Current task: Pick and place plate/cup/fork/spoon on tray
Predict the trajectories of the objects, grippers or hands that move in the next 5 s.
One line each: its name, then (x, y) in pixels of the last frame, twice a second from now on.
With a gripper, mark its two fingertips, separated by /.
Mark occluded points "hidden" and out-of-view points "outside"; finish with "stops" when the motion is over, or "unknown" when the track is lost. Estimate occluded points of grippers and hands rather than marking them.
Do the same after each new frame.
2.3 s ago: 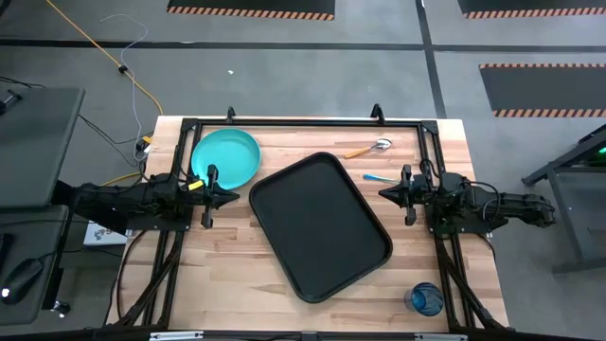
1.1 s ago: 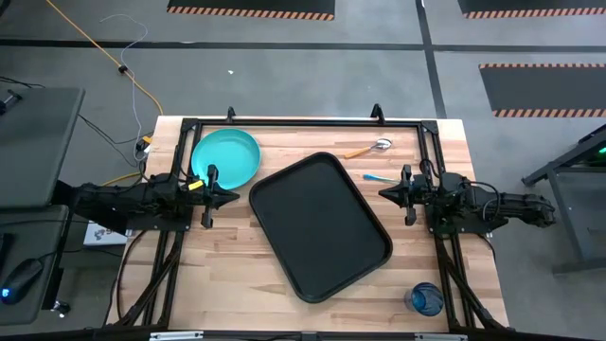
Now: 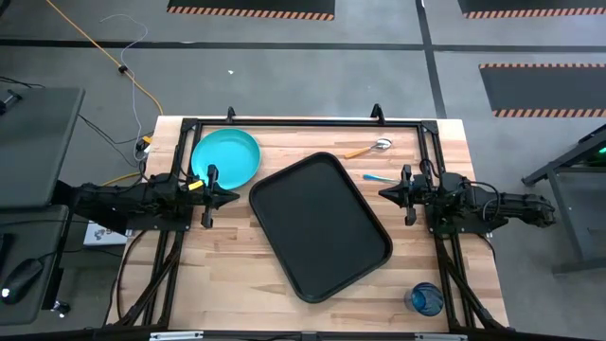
robot's right gripper: (378, 193)/(378, 193) (378, 193)/(378, 193) (378, 193)/(378, 193) (378, 193)/(378, 193) (378, 193)/(378, 193) (378, 193)/(378, 193) (396, 161)/(396, 161) (378, 161)/(382, 160) (390, 182)/(401, 188) stops

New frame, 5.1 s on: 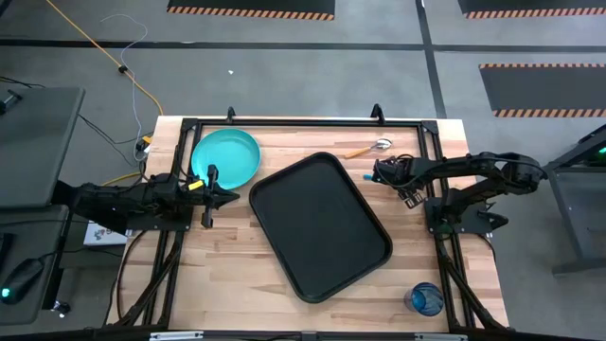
iridescent blue fork: (393, 180) (395, 187) (396, 189) (397, 186) (396, 181) (395, 177) (394, 173) (389, 169) (370, 160) (354, 180) (354, 240)
robot's right gripper: (394, 180)/(400, 189) (398, 185)/(400, 188) (399, 186)/(399, 186) (399, 182)/(399, 182) (402, 174)/(402, 174) (400, 170)/(400, 170) (400, 164)/(400, 164) (394, 160)/(394, 160) (375, 152)/(375, 152) (342, 163)/(342, 163) (351, 248)/(351, 248)

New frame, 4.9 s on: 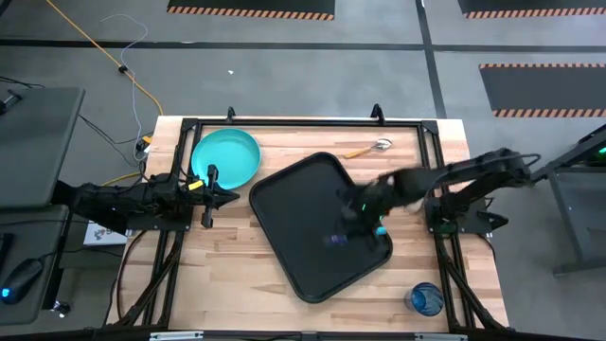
iridescent blue fork: (354, 236) (353, 256) (350, 258) (347, 261) stops
robot's right gripper: (349, 238)/(349, 238) (351, 259)/(351, 259) (347, 261)/(346, 261) (343, 265)/(343, 264) (343, 265)/(342, 265) (343, 267)/(340, 262) (354, 242)/(352, 235) (373, 163)/(378, 164) (369, 141)/(373, 145) (370, 148)/(373, 153) (375, 144)/(377, 150)

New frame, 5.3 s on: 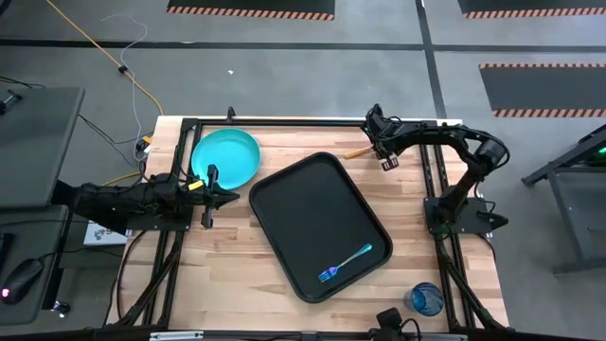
spoon with wooden handle: (368, 149) (370, 147) (371, 138) (357, 141) (355, 168) (358, 199) (355, 224) (351, 231) (348, 234) (344, 235) (340, 234)
robot's right gripper: (374, 145)/(377, 151) (374, 148)/(376, 151) (382, 129)/(382, 129) (354, 133)/(354, 133) (353, 157)/(353, 157) (350, 197)/(350, 197) (350, 223)/(350, 223) (346, 243)/(346, 243) (345, 251)/(345, 251) (356, 251)/(356, 251) (333, 238)/(333, 238)

